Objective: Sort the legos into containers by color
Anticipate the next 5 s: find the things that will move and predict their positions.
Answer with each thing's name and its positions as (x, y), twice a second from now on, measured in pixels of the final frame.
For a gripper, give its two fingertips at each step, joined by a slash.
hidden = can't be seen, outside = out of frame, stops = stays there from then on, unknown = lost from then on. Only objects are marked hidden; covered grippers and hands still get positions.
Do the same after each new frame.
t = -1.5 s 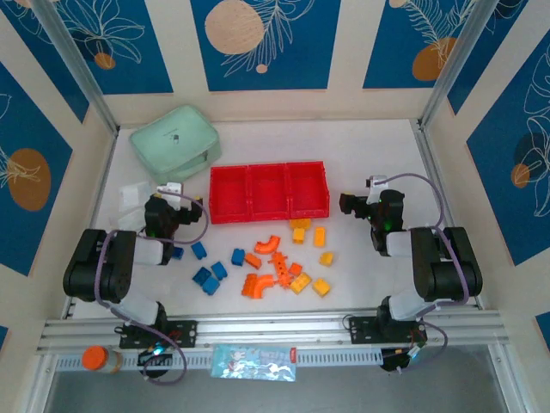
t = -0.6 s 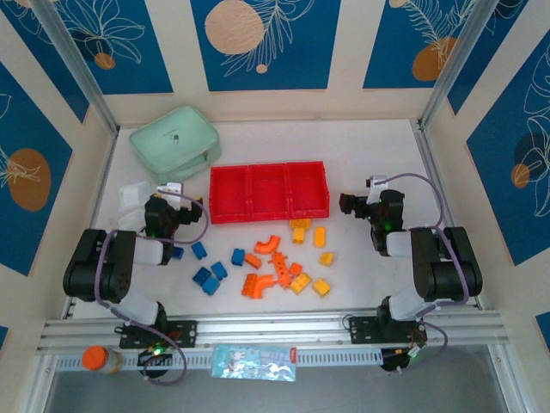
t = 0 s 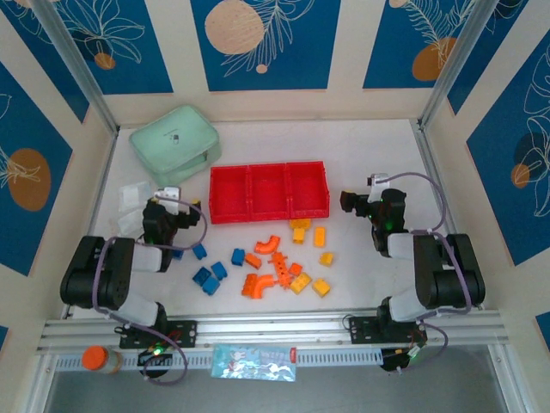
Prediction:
blue lego brick: (238, 256) (238, 256) (238, 256) (238, 256) (238, 256) hidden hidden hidden hidden (232, 194) (234, 194)
robot's left gripper: (163, 198)/(193, 200) (146, 187)/(178, 183) (158, 203)/(185, 192) (197, 230)/(225, 228) (220, 252)/(244, 258) (224, 256)/(244, 262) (226, 254)/(240, 259) (229, 249)/(237, 251) (222, 198)/(231, 198) (222, 187)/(233, 187) (220, 188)/(235, 188)
robot's right gripper: (348, 191)/(376, 190) (374, 174)/(399, 185) (348, 192)/(369, 205) (304, 222)/(328, 226) (282, 244)/(307, 243) (283, 243)/(307, 242) (283, 243)/(308, 242) (282, 241)/(307, 240) (274, 221)/(299, 220) (277, 216)/(302, 215) (275, 214)/(300, 212)

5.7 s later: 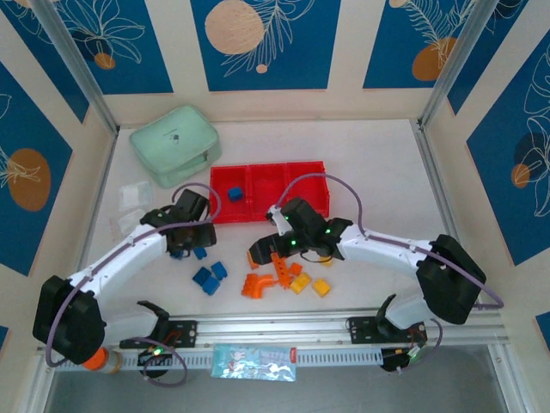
blue lego brick: (198, 250) (198, 250) (199, 250) hidden hidden (224, 203) stops
robot's left gripper: (187, 241)/(208, 237) (191, 253)/(211, 247) (199, 250)/(210, 247) (198, 242)/(207, 240) (210, 203)/(219, 202) (219, 195)/(229, 195) (216, 192)/(231, 192) (189, 221)/(209, 220) (168, 257)/(192, 250) (171, 263)/(192, 252) (177, 251)/(191, 243)
robot's right gripper: (254, 253)/(277, 244) (252, 255)/(275, 246) (252, 255)/(275, 245) (254, 245)/(277, 237) (269, 222)/(293, 219) (272, 213)/(295, 211) (270, 212)/(294, 209) (254, 238)/(277, 228) (235, 259)/(256, 246) stops

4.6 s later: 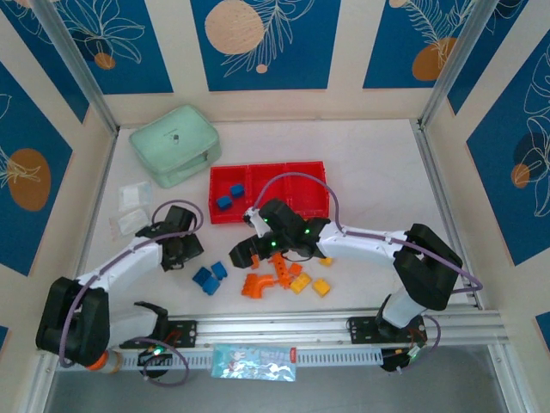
small blue lego brick: hidden hidden hidden hidden hidden (236, 194) (238, 201) (240, 206) stops
robot's left gripper: (173, 260)/(193, 249) (178, 249)/(191, 242) (179, 250)/(188, 246) (186, 224)/(194, 221) (218, 197)/(227, 196) (227, 185)/(237, 184) (224, 185)/(238, 185) (206, 222)/(223, 222) (209, 265)/(226, 264) (214, 271)/(231, 269) (214, 265)/(232, 263)
robot's right gripper: (234, 258)/(255, 245) (235, 254)/(257, 242) (236, 252)/(258, 241) (250, 232)/(274, 224) (270, 211)/(296, 208) (271, 209)/(296, 207) (268, 209)/(293, 205) (256, 239)/(280, 229) (258, 264)/(282, 253) (257, 260)/(280, 249) (261, 255)/(285, 245)

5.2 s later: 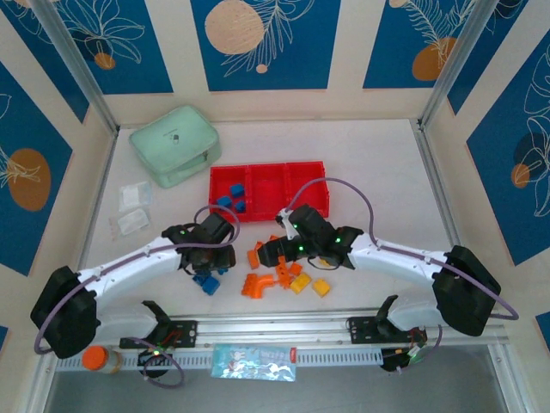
blue lego brick: (221, 267) (222, 266) hidden hidden hidden (223, 187) stops
robot's left gripper: (210, 263)/(229, 260) (215, 264)/(232, 262) (221, 262)/(230, 261) (223, 217)/(233, 216) (221, 184)/(230, 183) (221, 178)/(235, 177) (202, 196)/(219, 194) (184, 257)/(205, 253) (188, 279)/(212, 269) (194, 275)/(219, 265) (186, 286)/(212, 274)
robot's right gripper: (262, 253)/(287, 244) (262, 250)/(286, 242) (265, 250)/(289, 243) (270, 231)/(295, 227) (278, 216)/(303, 215) (276, 211)/(301, 209) (265, 227)/(289, 221) (253, 263)/(274, 250) (249, 262)/(271, 250) (251, 257)/(273, 246) (252, 254)/(274, 245)

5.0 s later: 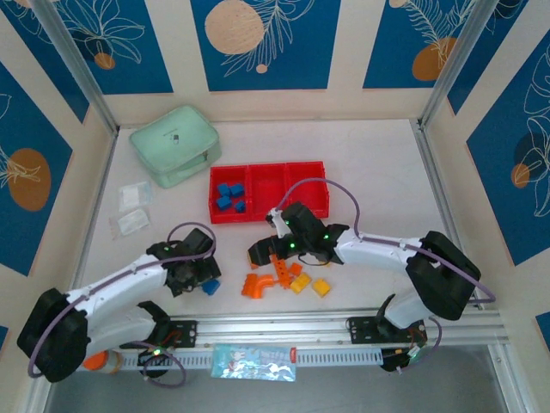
lighter blue lego brick: (211, 286) (209, 287) (208, 288) (207, 288) (207, 288) (207, 288) (207, 288) (207, 288) (208, 289) (212, 281) (218, 249)
robot's left gripper: (186, 286)/(212, 274) (192, 282)/(209, 276) (202, 261)/(216, 256) (215, 203)/(229, 201) (218, 183)/(236, 181) (207, 194)/(229, 192) (200, 250)/(226, 251) (197, 281)/(222, 282) (206, 285)/(218, 285) (208, 276)/(218, 276) (220, 215)/(229, 216)
robot's right gripper: (252, 254)/(274, 245) (253, 251)/(275, 243) (256, 244)/(277, 239) (271, 220)/(293, 218) (277, 217)/(301, 215) (273, 224)/(296, 219) (254, 260)/(276, 249) (252, 264)/(274, 254) (252, 264)/(275, 254) (256, 256)/(279, 247) (274, 227)/(298, 224)

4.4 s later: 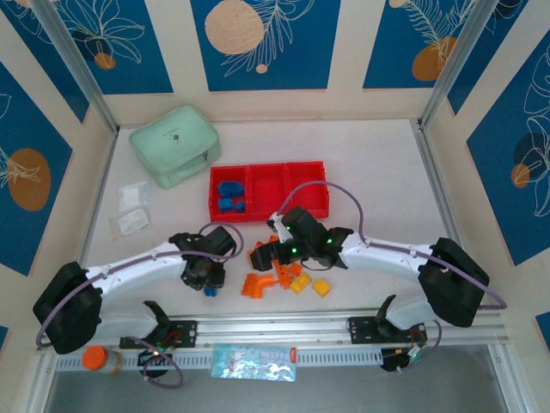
lighter blue lego brick: (211, 287) (217, 255) (223, 223) (228, 198) hidden (228, 198) (228, 198) (228, 198) hidden hidden hidden
robot's left gripper: (207, 282)/(217, 282) (219, 225)/(228, 226) (220, 190)/(231, 191) (216, 190)/(233, 191) (223, 231)/(242, 231) (236, 254)/(256, 251) (244, 261)/(260, 259) (250, 259)/(256, 258) (250, 241)/(255, 241) (263, 188)/(268, 188) (262, 186)/(273, 186)
robot's right gripper: (254, 259)/(277, 250) (270, 231)/(294, 227) (281, 225)/(305, 224) (282, 225)/(306, 224) (281, 241)/(305, 240) (276, 246)/(300, 243) (279, 244)/(302, 242) (279, 243)/(302, 242) (280, 237)/(303, 238) (295, 219)/(317, 223) (299, 218)/(322, 222)

